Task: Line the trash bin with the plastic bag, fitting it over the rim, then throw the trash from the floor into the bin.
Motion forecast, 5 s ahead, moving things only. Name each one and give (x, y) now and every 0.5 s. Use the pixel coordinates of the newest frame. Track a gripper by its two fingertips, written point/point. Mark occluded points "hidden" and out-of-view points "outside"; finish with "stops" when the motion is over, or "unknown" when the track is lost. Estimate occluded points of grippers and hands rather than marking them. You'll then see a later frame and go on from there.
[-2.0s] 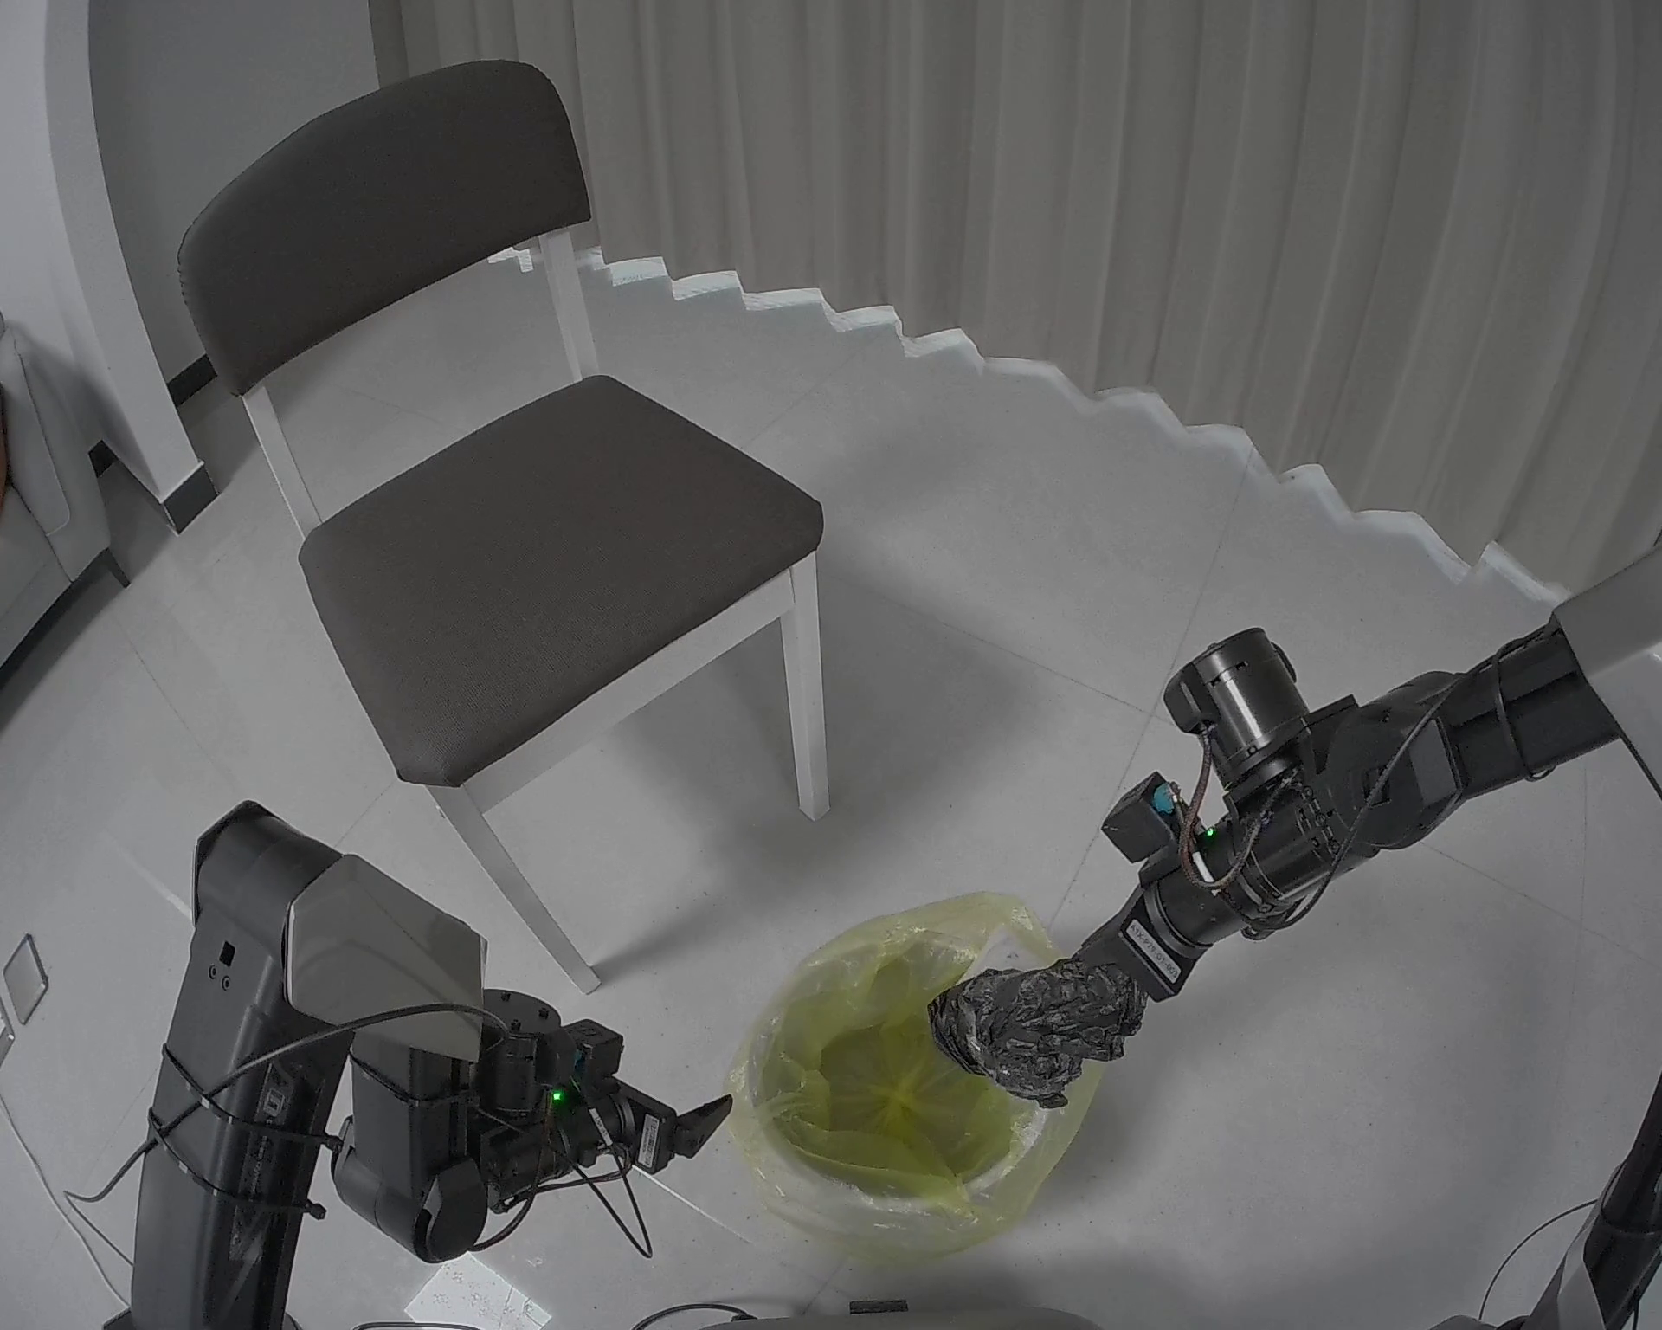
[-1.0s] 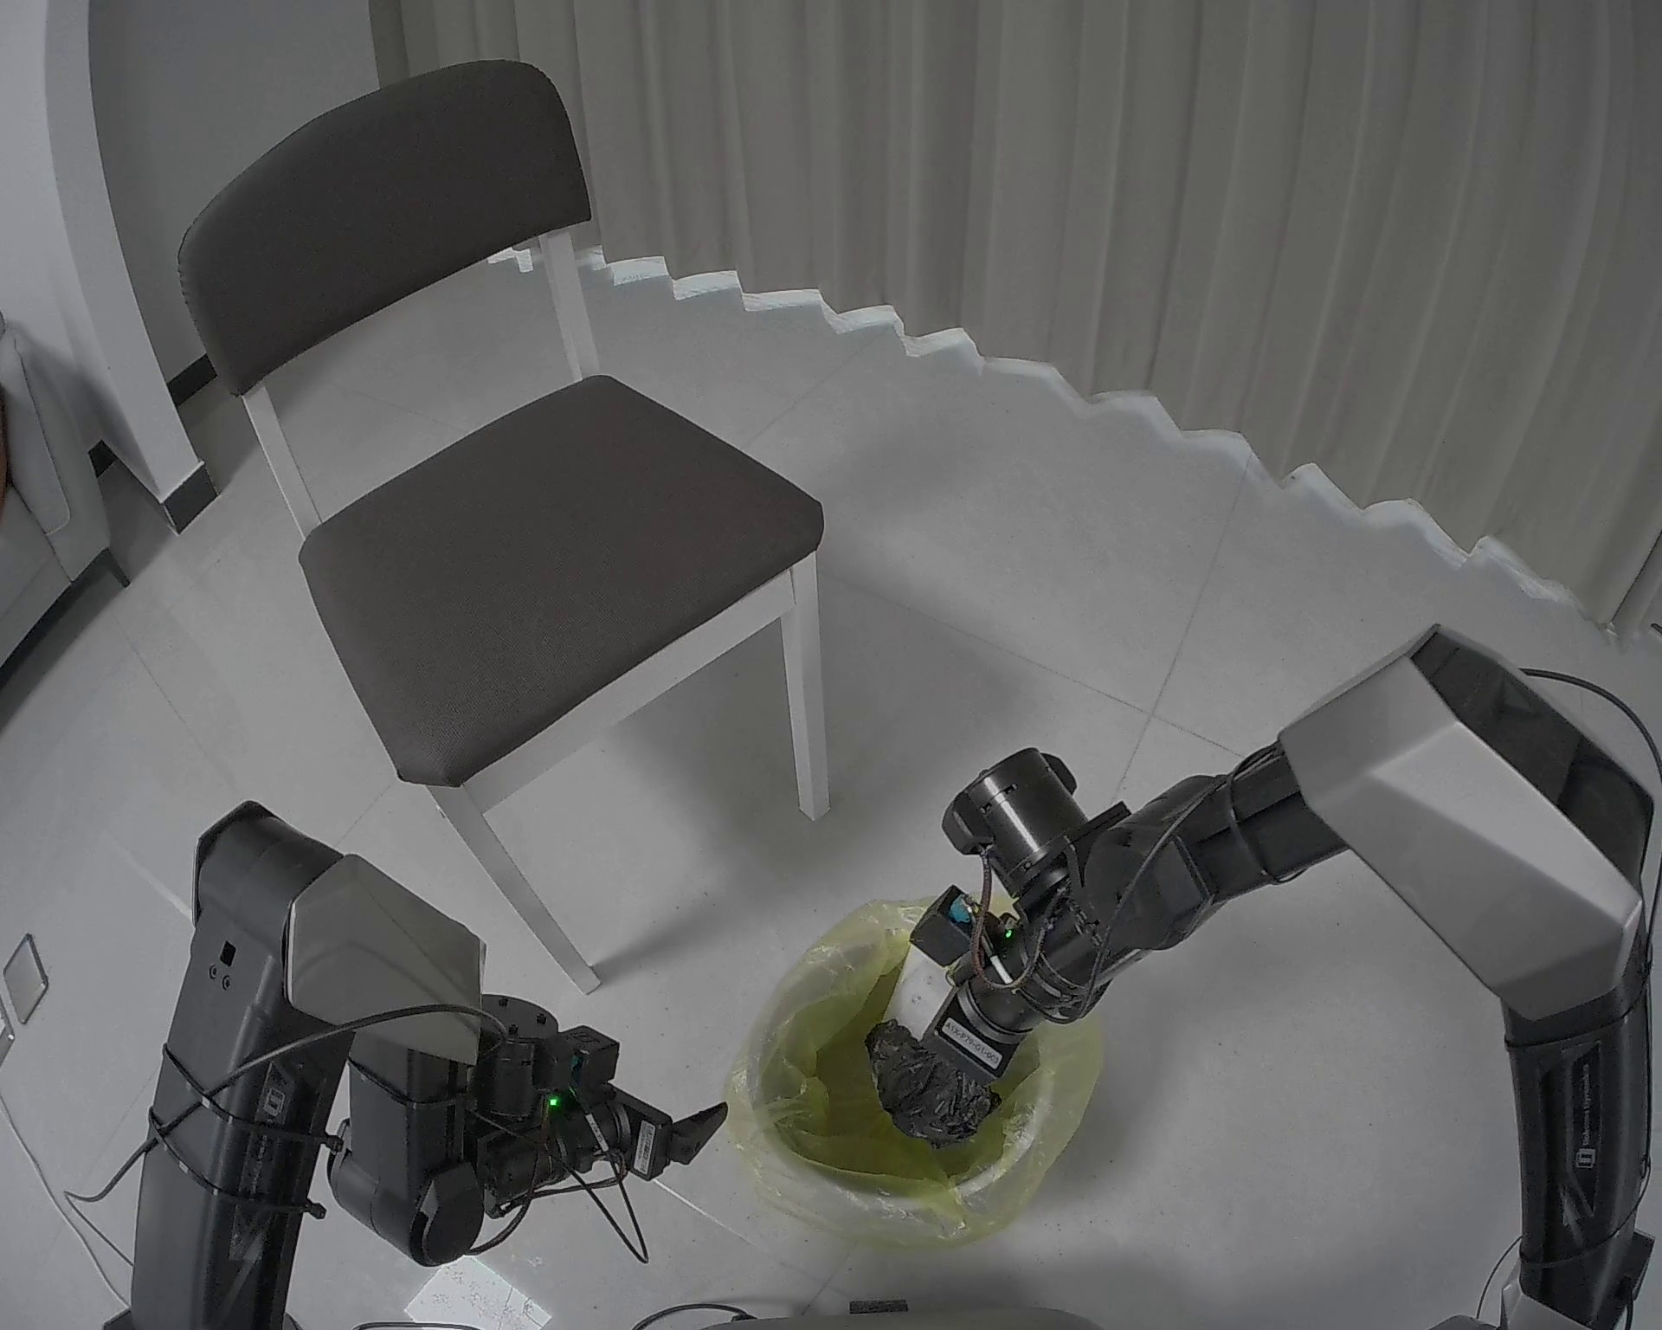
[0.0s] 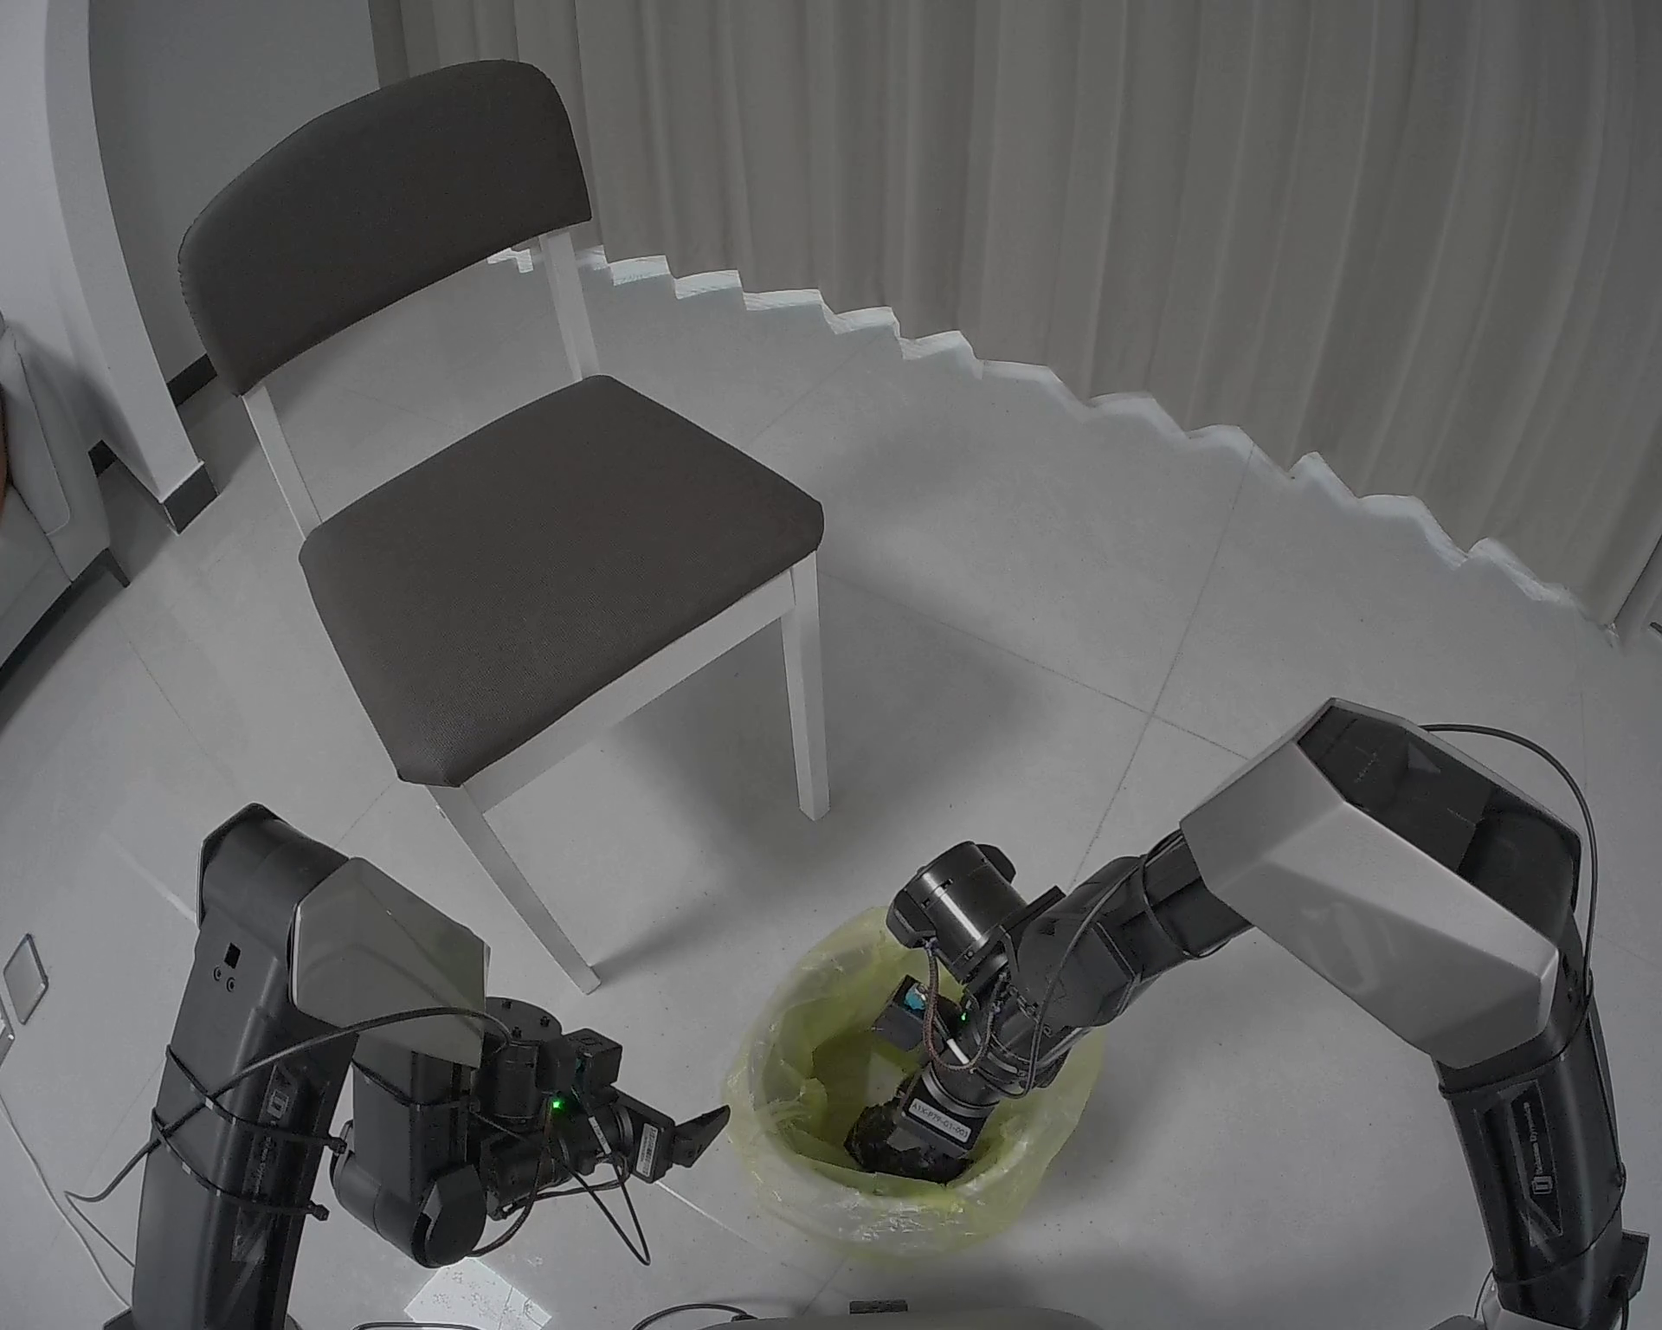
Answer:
robot's left gripper: (622, 1065)/(725, 1120) (625, 1042)/(730, 1092) (639, 1000)/(742, 1045) (638, 977)/(742, 1021) stops
robot's right gripper: (902, 1139)/(927, 1097) (927, 1084)/(992, 992) (1040, 979)/(1112, 905) (1029, 953)/(1101, 887) (1006, 931)/(1077, 873) (1003, 967)/(1072, 912) (1045, 918)/(1117, 865) (1087, 971)/(1155, 910) (1054, 995)/(1118, 929) (1038, 984)/(1103, 926) (1044, 1063)/(1108, 1011)

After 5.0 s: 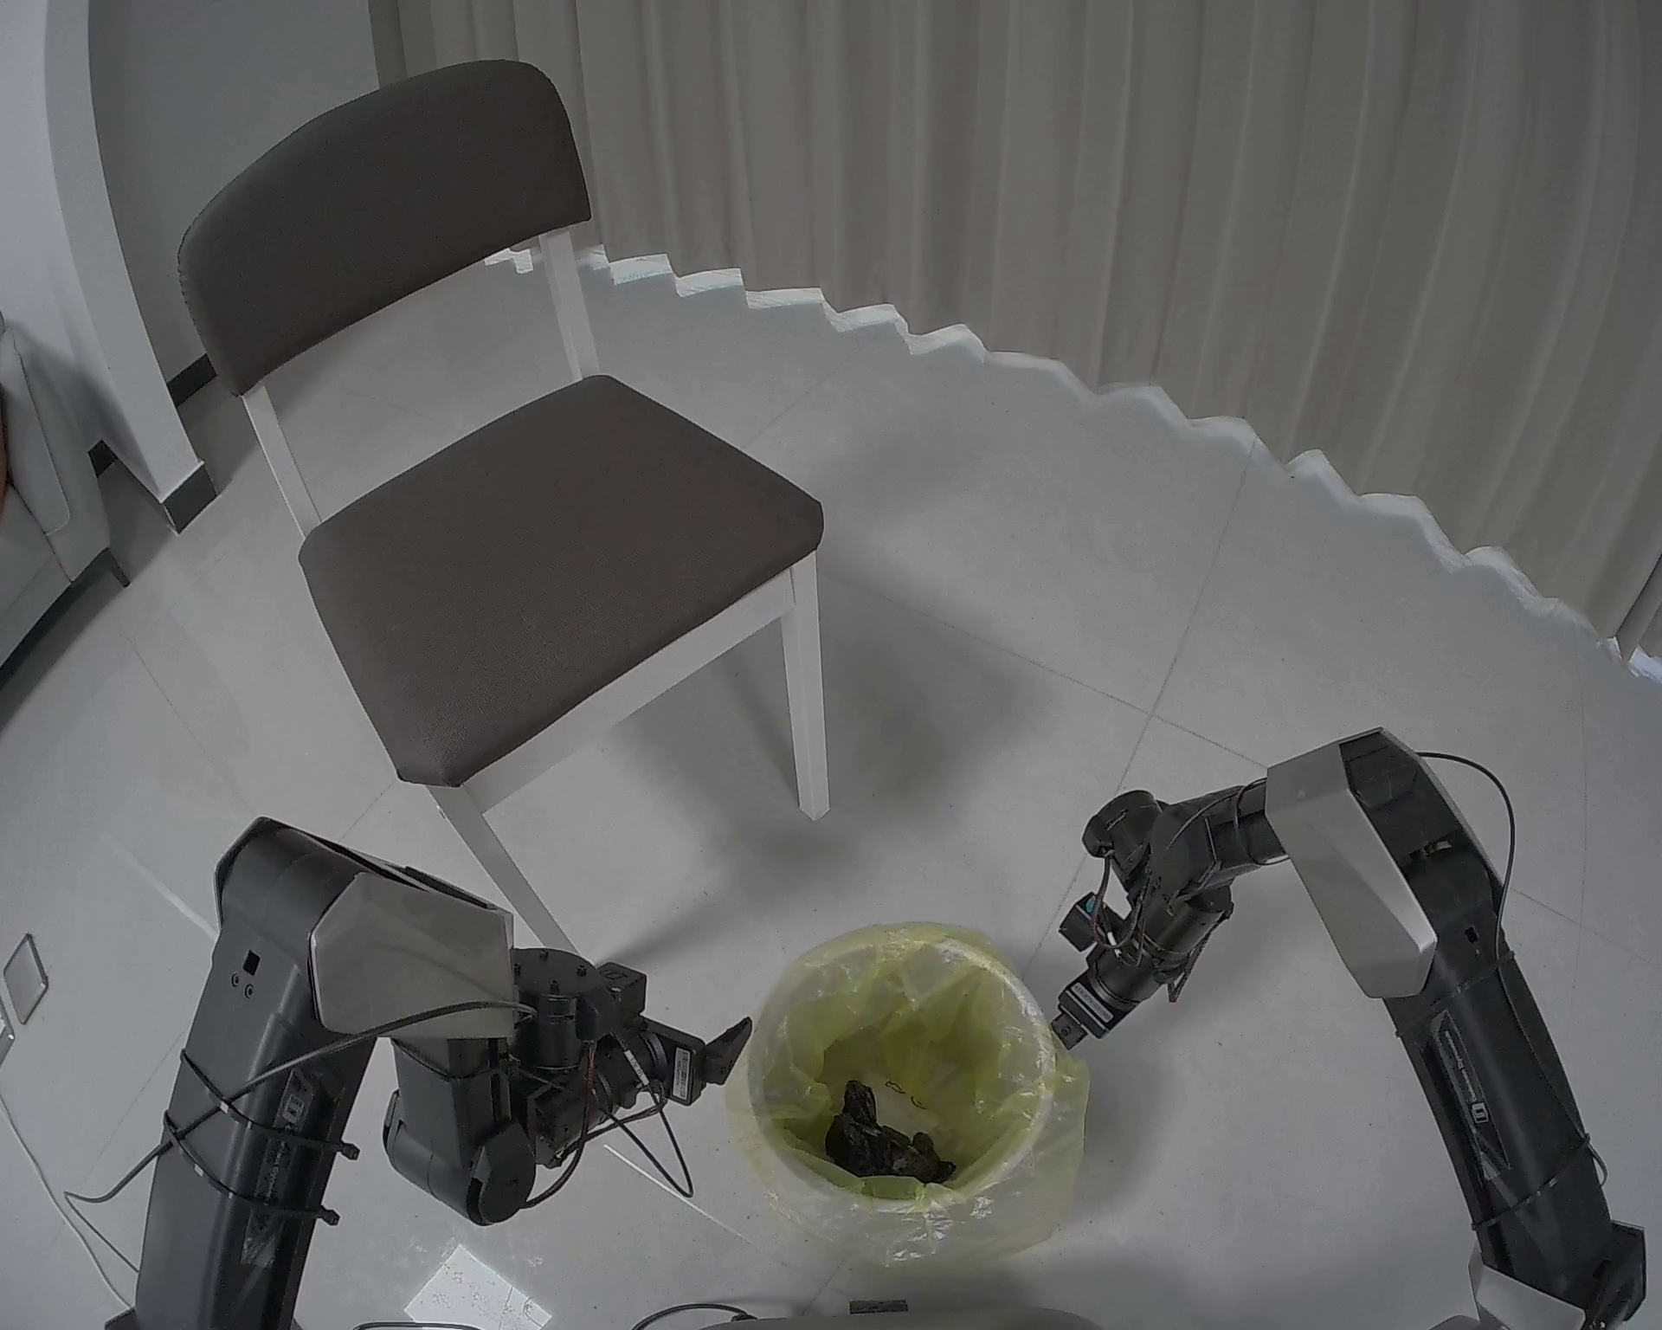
robot's left gripper: (641, 989)/(747, 1031) (636, 969)/(743, 1010) (608, 909)/(724, 945) (493, 824)/(630, 861) (250, 827)/(380, 867) (85, 901)/(184, 956) (81, 1090)/(184, 1201) (86, 1107)/(201, 1202) (85, 1107)/(208, 1179) stops
robot's right gripper: (1044, 1063)/(1108, 1011) (1072, 936)/(1141, 883) (1166, 833)/(1243, 780) (1382, 748)/(1465, 696) (1594, 809)/(1660, 743) (1645, 1053)/outside (1586, 1183)/(1659, 1065) (1567, 1154)/(1651, 1037) (1569, 1121)/(1654, 1039) (1574, 1112)/outside (1582, 1102)/(1660, 1040)

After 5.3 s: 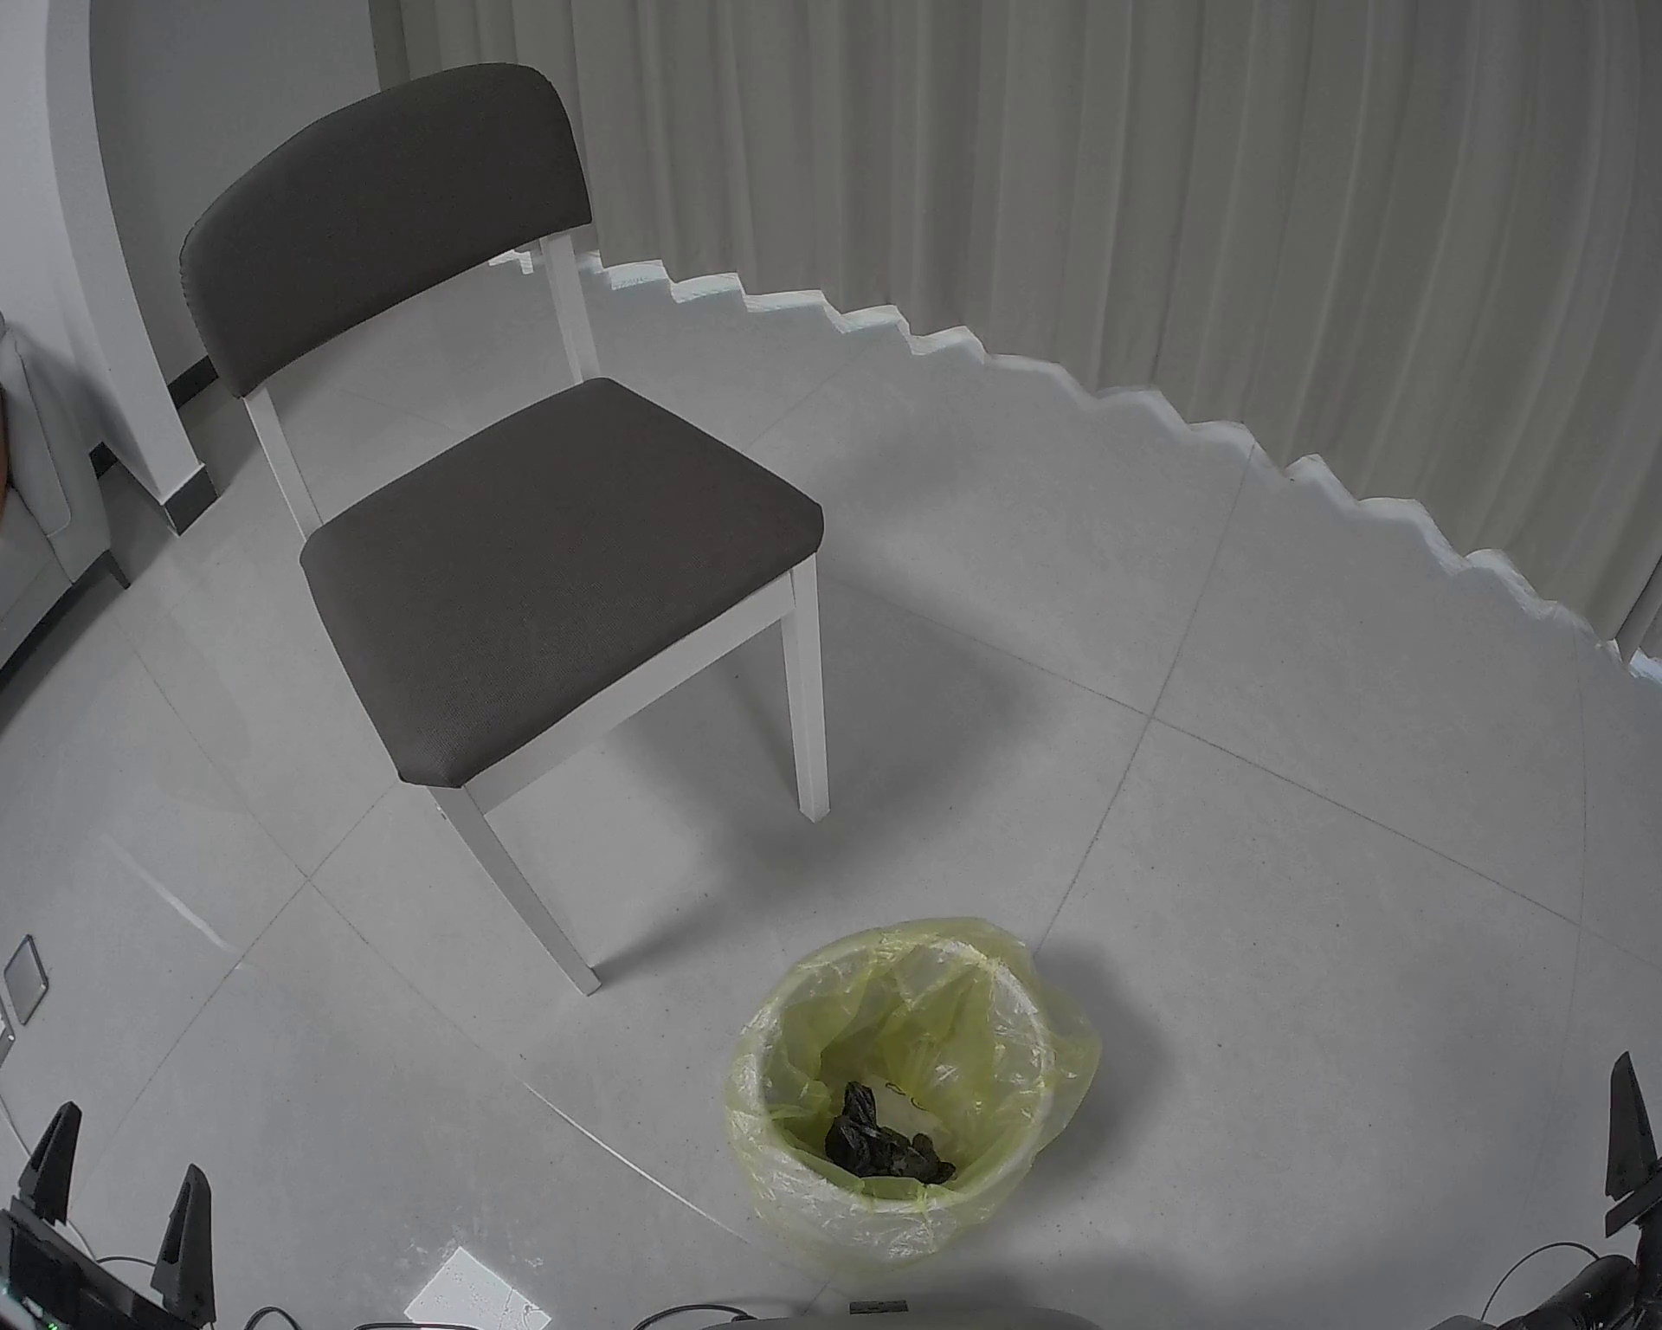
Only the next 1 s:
robot's right gripper: (1624, 1058)/outside (1568, 1113)/(1656, 1053) (1581, 1100)/outside

